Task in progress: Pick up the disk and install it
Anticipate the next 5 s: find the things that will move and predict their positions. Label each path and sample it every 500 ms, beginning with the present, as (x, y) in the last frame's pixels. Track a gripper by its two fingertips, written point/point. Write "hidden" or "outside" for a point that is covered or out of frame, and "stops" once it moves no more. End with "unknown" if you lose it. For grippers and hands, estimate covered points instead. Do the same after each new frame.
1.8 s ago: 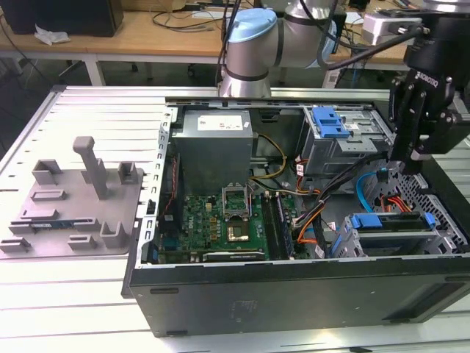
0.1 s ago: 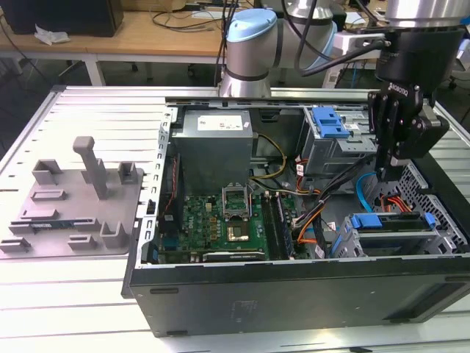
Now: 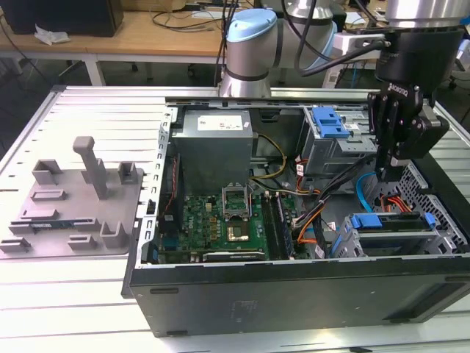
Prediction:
blue SATA cable: (365, 188) (366, 188) (366, 188) (367, 188) (367, 189) (368, 190) (368, 190) (369, 190) (370, 191) stops
gripper: (384, 170)/(393, 178) (385, 171)/(392, 179) (386, 173)/(391, 178) (387, 175)/(390, 177) (388, 175)/(390, 178) (389, 178)/(391, 181) (389, 179)/(391, 182) (389, 181)/(391, 184) (393, 183)/(395, 186) (396, 186)/(398, 189) (397, 189)/(399, 193)

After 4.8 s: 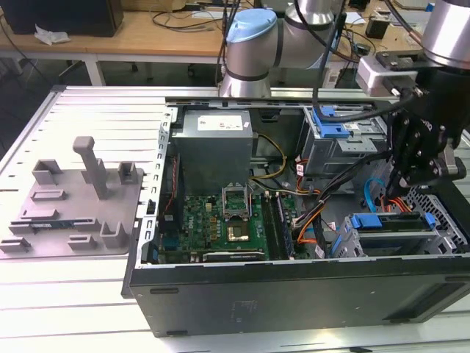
gripper: (397, 188)/(399, 192) (399, 193)/(401, 196) (403, 199)/(405, 203) (403, 200)/(405, 204) (403, 201)/(405, 205) (405, 204)/(406, 208) stops

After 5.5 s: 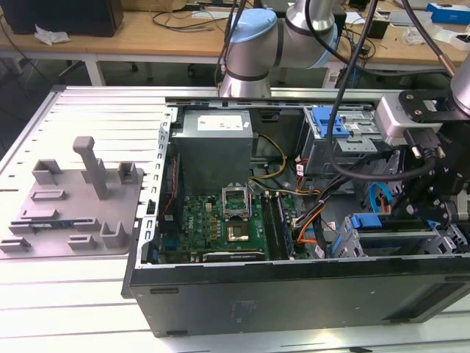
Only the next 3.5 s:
gripper: (403, 208)/(405, 212) (403, 209)/(404, 213) (402, 210)/(404, 214) (402, 210)/(403, 215) (405, 201)/(409, 210) (405, 195)/(409, 204) (398, 192)/(400, 195) (397, 192)/(397, 193)

